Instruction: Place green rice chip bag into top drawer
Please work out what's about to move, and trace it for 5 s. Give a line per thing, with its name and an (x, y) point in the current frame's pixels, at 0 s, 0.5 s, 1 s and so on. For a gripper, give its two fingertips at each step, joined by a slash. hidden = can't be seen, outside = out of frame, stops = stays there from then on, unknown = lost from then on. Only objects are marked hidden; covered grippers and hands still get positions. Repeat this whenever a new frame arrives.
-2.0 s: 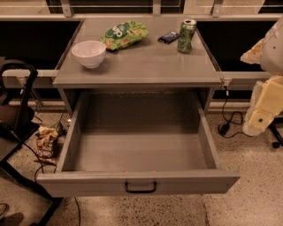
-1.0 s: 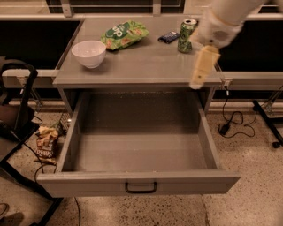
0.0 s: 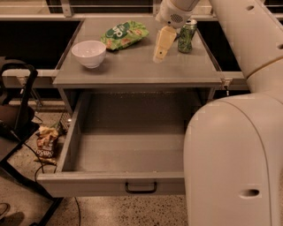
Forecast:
robot gripper: (157, 60)/(157, 19) (154, 61)/(152, 20) (143, 63)/(140, 23) (135, 61)/(134, 22) (131, 59)/(134, 21) (128, 58)/(133, 23) (122, 57)/(129, 25) (122, 53)/(129, 23) (121, 52)/(129, 24) (120, 52)/(128, 25) (117, 52)/(127, 25)

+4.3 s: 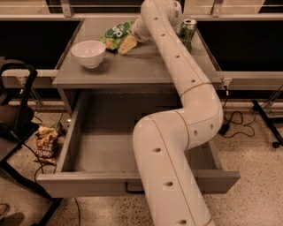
green rice chip bag: (124, 35) (121, 35) (119, 35) (117, 35) (111, 35) (105, 34) (102, 35) stops
robot gripper: (121, 53)/(129, 25) (118, 52)/(127, 25) (115, 52)/(126, 25) (114, 52)/(125, 25) (114, 51)/(124, 26) (115, 48)/(124, 30) (120, 43)/(124, 34) (123, 40)/(125, 37) (122, 38)/(124, 36) (119, 33)/(122, 30) (104, 31)/(117, 19)

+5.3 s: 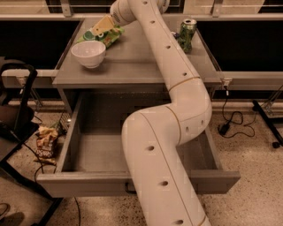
robot gripper: (92, 33)/(112, 13) (85, 28)/(111, 8) (81, 28)/(108, 9) (75, 29)/(105, 10) (69, 32)/(103, 13) (73, 38)/(106, 20) (76, 42)/(108, 26) (83, 43)/(103, 31) (86, 42)/(98, 35) (88, 41)/(96, 37) (88, 41)/(96, 37)

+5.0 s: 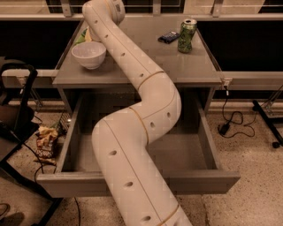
green rice chip bag: (98, 36) (100, 27) (107, 16) (114, 9) (119, 14) (128, 24) (143, 38) (161, 37) (180, 36) (183, 48) (182, 61)
robot gripper: (88, 41)/(96, 37) (94, 30)/(100, 27) (102, 18)/(109, 15) (110, 10)/(116, 8) (113, 15)/(120, 12) (121, 24)/(128, 21) (135, 39)/(141, 35) (153, 37)/(159, 32) (171, 34)/(178, 30) (177, 45)/(183, 40) (178, 57)/(184, 53)

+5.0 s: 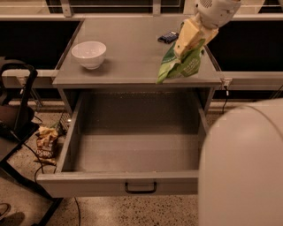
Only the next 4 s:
green rice chip bag: (182, 61) (176, 77) (161, 103) (149, 125) (148, 136) (152, 135) (156, 140) stops
robot gripper: (178, 57)/(184, 53) (175, 71)/(182, 67) (160, 98)/(167, 94) (148, 122)/(154, 119) (145, 135)/(150, 132) (146, 133)/(154, 128) (140, 134)/(158, 123) (139, 130)/(168, 113) (156, 118)/(187, 101)

